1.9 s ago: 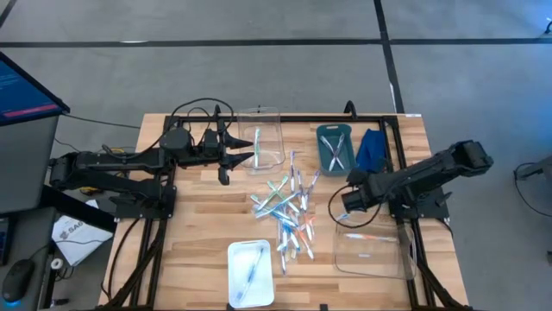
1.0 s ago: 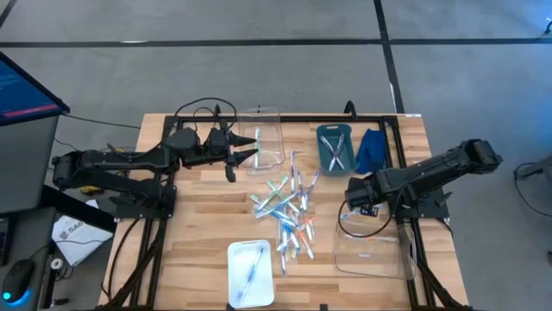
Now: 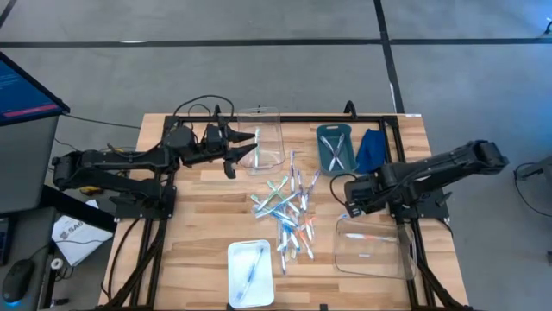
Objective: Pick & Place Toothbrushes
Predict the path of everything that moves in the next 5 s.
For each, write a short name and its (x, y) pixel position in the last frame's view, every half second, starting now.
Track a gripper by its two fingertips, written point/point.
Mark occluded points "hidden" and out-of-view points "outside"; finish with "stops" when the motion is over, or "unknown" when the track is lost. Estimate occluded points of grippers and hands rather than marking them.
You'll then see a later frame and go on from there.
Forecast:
robot's right gripper: (368, 212)/(368, 212) (370, 219)/(370, 219) (369, 218)/(369, 218) (364, 220)/(374, 217) (353, 216)/(366, 214) (353, 216)/(364, 214) (357, 216)/(366, 215) (351, 210)/(361, 209) (360, 211)/(369, 208) (360, 207)/(364, 201) (361, 207)/(363, 200)

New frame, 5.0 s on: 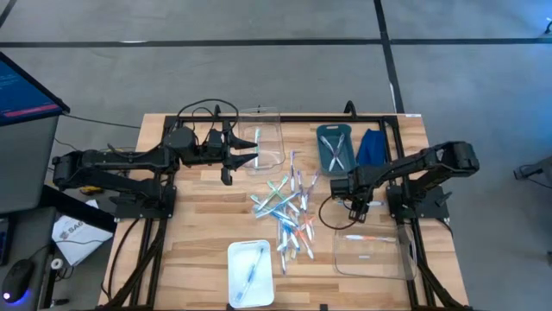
blue and white toothbrush: (361, 202) (361, 201) (361, 201) (364, 201) (362, 200) (328, 170) (294, 149) (270, 166) (270, 179) (270, 177) (267, 174)
robot's left gripper: (258, 145)/(259, 154) (258, 145)/(259, 154) (258, 146)/(259, 154) (258, 146)/(259, 154) (258, 146)/(259, 154) (258, 145)/(259, 154) (258, 146)/(259, 156) (260, 155)/(260, 166) (270, 163)/(269, 179) stops
robot's right gripper: (361, 207)/(363, 200) (354, 206)/(355, 199) (354, 203)/(355, 197) (355, 199)/(355, 199) (356, 198)/(356, 198) (330, 172)/(330, 172) (296, 151)/(296, 151) (273, 165)/(273, 165) (272, 178)/(272, 178) (271, 174)/(271, 174) (266, 175)/(266, 175)

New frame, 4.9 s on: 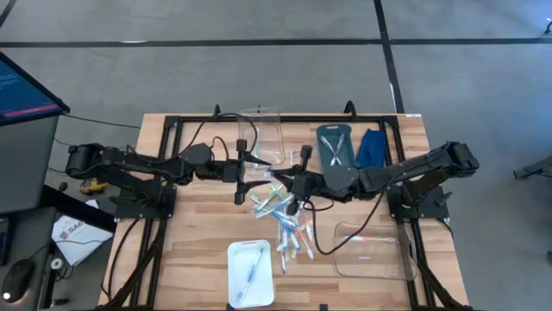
blue and white toothbrush: (268, 173) (263, 178) (265, 176) (265, 175) (265, 174) (265, 173) (264, 167) (258, 180) (257, 239) (256, 268) (253, 269)
robot's left gripper: (272, 166)/(271, 182) (272, 165)/(272, 178) (272, 165)/(272, 178) (272, 164)/(272, 176) (272, 167)/(272, 172) (272, 168)/(272, 172) (271, 163)/(271, 166) (263, 176)/(263, 178) (259, 239)/(257, 242) (253, 260)/(252, 262) (248, 268)/(246, 270)
robot's right gripper: (269, 172)/(269, 172) (264, 176)/(264, 176) (266, 173)/(266, 173) (266, 173)/(266, 173) (267, 173)/(267, 173) (267, 175)/(267, 172) (269, 188)/(273, 174) (288, 182)/(295, 167) (302, 199)/(303, 182) (300, 194)/(301, 178) (301, 194)/(301, 178)

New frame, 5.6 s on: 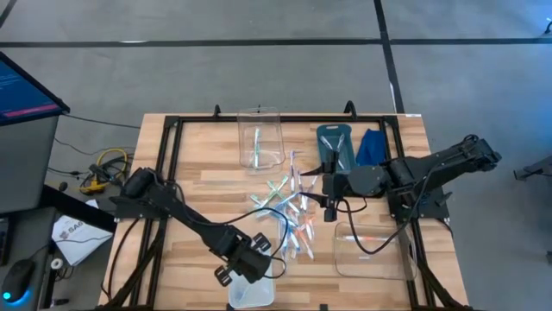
robot's left gripper: (250, 266)/(248, 268) (247, 270)/(245, 271) (250, 269)/(246, 272) (250, 266)/(245, 270) (256, 260)/(251, 267) (258, 251)/(254, 258) (269, 229)/(266, 237) (274, 212)/(272, 220) (278, 196)/(278, 203) (279, 199)/(279, 206) (282, 199)/(283, 205)
robot's right gripper: (300, 192)/(301, 176) (300, 192)/(301, 176) (300, 192)/(301, 176) (301, 192)/(301, 176) (301, 193)/(302, 176) (304, 196)/(304, 180) (309, 188)/(309, 173) (306, 184)/(305, 169) (326, 178)/(324, 161) stops

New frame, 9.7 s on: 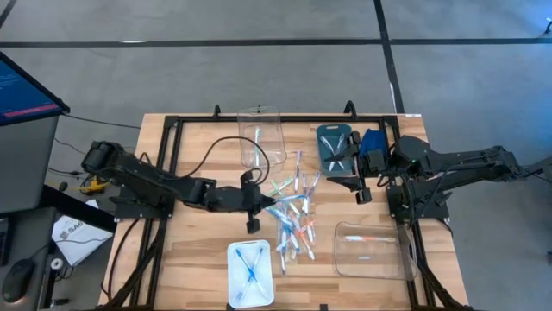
blue and white toothbrush: (282, 200) (275, 208) (266, 212) (259, 205) (259, 196) (261, 196) (261, 196) (261, 200) stops
robot's left gripper: (275, 201)/(275, 202) (273, 211)/(273, 211) (265, 220)/(265, 220) (261, 200)/(261, 201) (261, 199)/(261, 199) (262, 197)/(262, 198) (262, 197)/(262, 198) (262, 202)/(262, 203) stops
robot's right gripper: (327, 178)/(324, 161) (323, 176)/(321, 159) (305, 183)/(303, 168) (293, 200)/(291, 185) (267, 195)/(268, 179) (267, 203)/(268, 182) (267, 204)/(268, 183) (268, 210)/(267, 189) (267, 211)/(266, 190) (259, 212)/(258, 191) (257, 215)/(256, 194)

